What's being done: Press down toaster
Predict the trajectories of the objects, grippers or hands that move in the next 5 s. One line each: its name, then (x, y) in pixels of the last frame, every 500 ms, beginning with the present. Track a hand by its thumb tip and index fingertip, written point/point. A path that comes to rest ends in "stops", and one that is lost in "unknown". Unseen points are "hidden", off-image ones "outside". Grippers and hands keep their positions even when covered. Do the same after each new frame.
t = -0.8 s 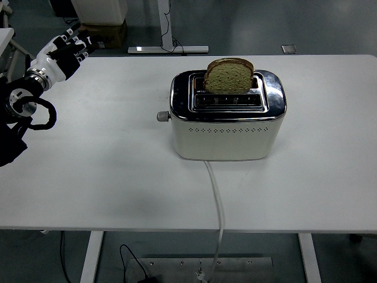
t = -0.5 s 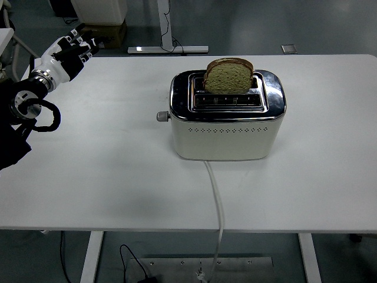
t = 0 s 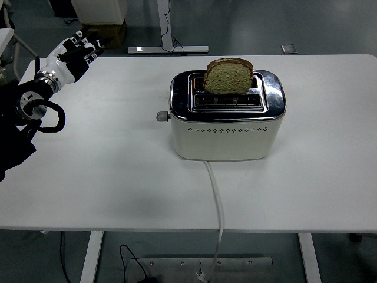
left robot hand: (94, 49)/(88, 27) (103, 61)/(103, 45) (107, 54)/(105, 33) (132, 45)/(138, 11) (145, 52)/(148, 9) (114, 90)/(133, 42) (106, 115)/(133, 67) (111, 135)/(140, 91) (119, 149)/(148, 106) (122, 149)/(153, 108) (126, 149)/(156, 109)

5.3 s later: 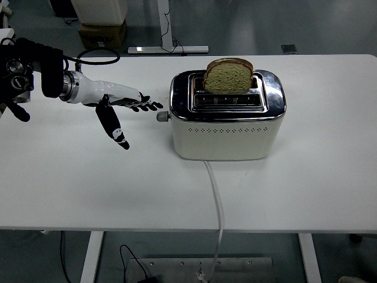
gray toaster lever: (163, 117) (163, 117) (164, 119) (164, 120) (165, 122) (165, 126) (166, 129) (163, 117) stops
slice of bread: (229, 80) (229, 81) (229, 82) (229, 84) (228, 87) (228, 90) (228, 93) (232, 80) stops
left robot hand: (128, 149)/(157, 109) (129, 152)/(158, 114) (131, 155)/(159, 117) (131, 158)/(159, 121) (130, 161)/(158, 125) (130, 165)/(157, 130) (130, 167)/(155, 133) (124, 166)/(147, 133) (113, 130)/(129, 96) (108, 70)/(116, 36) (107, 12)/(123, 5)

